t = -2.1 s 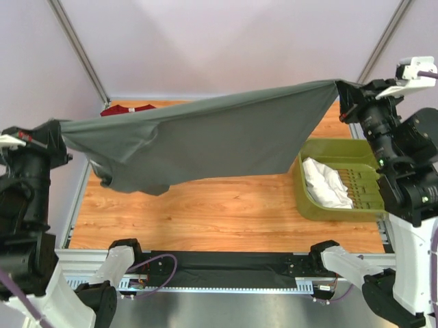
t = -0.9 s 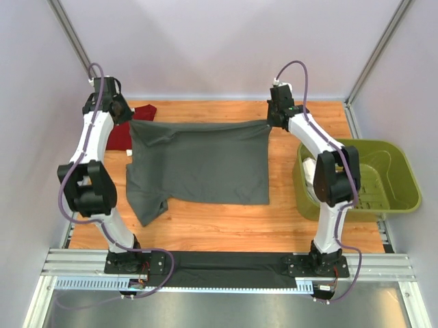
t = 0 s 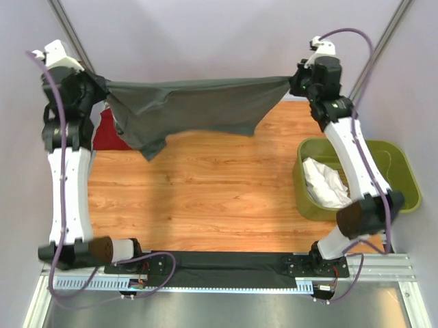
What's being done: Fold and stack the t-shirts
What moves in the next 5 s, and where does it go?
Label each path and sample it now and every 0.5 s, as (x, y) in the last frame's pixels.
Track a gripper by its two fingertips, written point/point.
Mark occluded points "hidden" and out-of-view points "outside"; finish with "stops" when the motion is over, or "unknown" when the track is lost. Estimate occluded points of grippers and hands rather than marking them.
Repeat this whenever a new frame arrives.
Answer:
dark grey t-shirt: (188, 111) (202, 131) (205, 177) (201, 183) (206, 172) stops
robot's left gripper: (103, 78)/(103, 78) (67, 110)/(67, 110) (94, 125)/(94, 125) (132, 133)/(132, 133) (140, 125)/(140, 125) (145, 123)/(145, 123) (146, 126)/(156, 119) (158, 139)/(167, 130) (159, 145)/(168, 137) (162, 146)/(168, 141) (165, 144)/(165, 144)
robot's right gripper: (293, 79)/(293, 79) (335, 83)/(335, 83) (312, 115)/(312, 115) (276, 131)/(276, 131) (273, 124)/(273, 124) (274, 121)/(274, 121) stops

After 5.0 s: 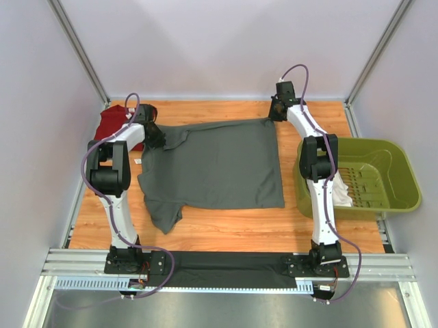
robot's left gripper: (165, 144)/(165, 144) (161, 129)/(161, 129) (153, 124)/(153, 124) (148, 124)/(148, 124) (145, 129)/(145, 129) (146, 138)/(146, 138) (146, 145)/(146, 145) (146, 154)/(146, 154) (145, 157)/(146, 156) (134, 152)/(146, 144) (146, 144)/(155, 140)
robot's right gripper: (273, 119)/(273, 119) (273, 119)/(273, 119) (275, 122)/(275, 122) (276, 119)/(276, 119) (278, 124)/(278, 124) (280, 131)/(280, 131) (279, 138)/(279, 138) (278, 140)/(280, 140) (274, 135)/(283, 135) (269, 131)/(279, 133) (264, 147)/(266, 148)

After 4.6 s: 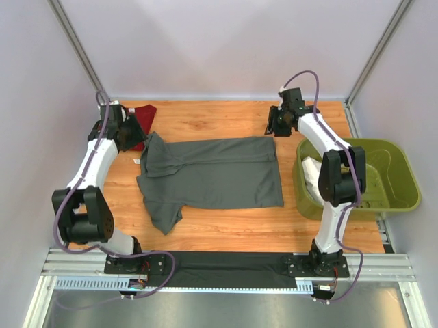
dark grey t-shirt: (206, 177) (206, 177) (210, 176) (215, 176) stops
robot's left gripper: (136, 144)/(147, 138) (147, 145)/(157, 140) (145, 144)/(154, 141) (151, 142)/(159, 139) (160, 142)/(166, 139) (161, 142)/(166, 140) (164, 146)/(164, 146) (160, 142)/(160, 142) (161, 154)/(161, 154) (157, 163)/(157, 163) (152, 161)/(160, 156)
robot's right gripper: (266, 133)/(274, 135) (264, 150)/(266, 150) (269, 151)/(269, 151) (279, 151)/(279, 151) (266, 131)/(266, 131) (235, 139)/(235, 139) (238, 140)/(238, 140) (239, 144)/(239, 144) stops

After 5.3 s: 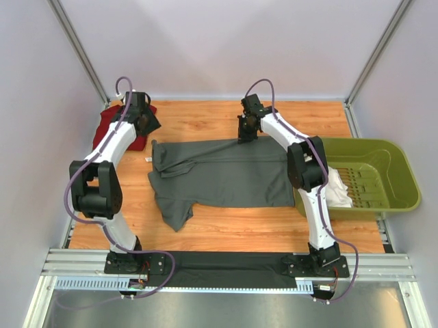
robot's left gripper: (151, 131)/(159, 127) (149, 143)/(156, 139) (154, 146)/(154, 146) (153, 144)/(153, 144) (149, 139)/(149, 139) (144, 142)/(153, 138) (165, 164)/(172, 158) (172, 174)/(176, 168) (174, 173)/(174, 172) (170, 168)/(170, 168) (163, 177)/(171, 163)
robot's right gripper: (240, 143)/(240, 143) (261, 143)/(261, 143) (264, 148)/(264, 148) stops

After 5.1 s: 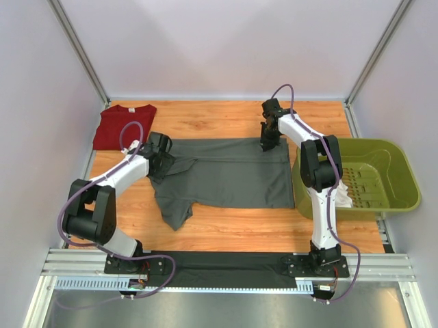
robot's left gripper: (163, 177)/(171, 164) (165, 178)/(168, 173) (165, 172)/(165, 172) (166, 167)/(166, 167) (168, 170)/(168, 170) (166, 180)/(168, 178) (164, 131)/(169, 127) (169, 145)/(172, 143) (163, 144)/(165, 143) (158, 140)/(160, 139) (155, 142)/(156, 142)
robot's right gripper: (264, 150)/(264, 150) (264, 150)/(264, 150) (263, 150)/(263, 150) (263, 150)/(263, 150) (263, 150)/(263, 150) (263, 151)/(263, 151) (263, 141)/(263, 141) (269, 155)/(269, 155) (274, 159)/(275, 159) stops

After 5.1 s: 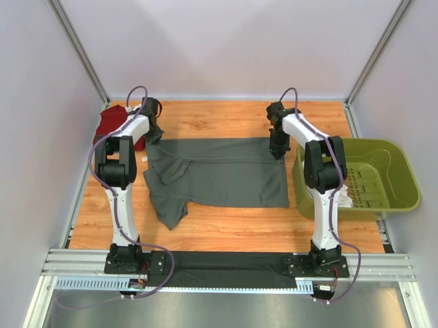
robot's left gripper: (155, 142)/(156, 142) (155, 142)/(156, 142) (154, 143)/(155, 142) (154, 143)/(155, 142) (154, 143)/(155, 142) (160, 129)/(167, 126) (144, 151)/(156, 143) (151, 219)/(162, 209) (157, 224)/(166, 216) (159, 219)/(159, 219) (148, 221)/(148, 221)
robot's right gripper: (277, 158)/(278, 158) (274, 154)/(283, 156) (276, 157)/(286, 158) (280, 159)/(280, 159) (283, 160)/(284, 160) (270, 138)/(278, 139) (258, 129)/(277, 135) (260, 170)/(281, 178) (261, 186)/(278, 193) (265, 196)/(282, 200) (267, 201)/(284, 205)

